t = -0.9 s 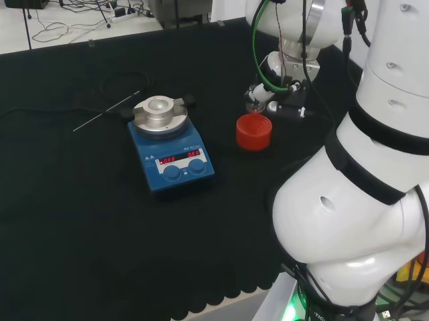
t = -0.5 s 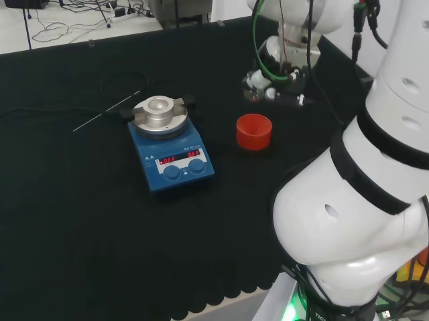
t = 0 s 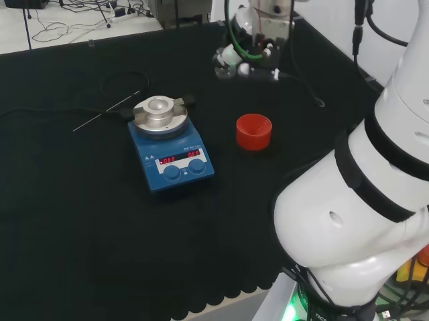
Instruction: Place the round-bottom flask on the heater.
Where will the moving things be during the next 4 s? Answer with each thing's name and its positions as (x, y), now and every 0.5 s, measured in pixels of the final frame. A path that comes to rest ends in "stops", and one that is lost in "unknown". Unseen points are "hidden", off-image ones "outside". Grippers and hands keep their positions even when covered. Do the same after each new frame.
round-bottom glass flask: (224, 68) (188, 64) (167, 75) (159, 87) (158, 93) (158, 96) stops
robot's hand: (222, 56) (184, 52) (161, 64) (155, 76) (153, 82) (153, 86) stops

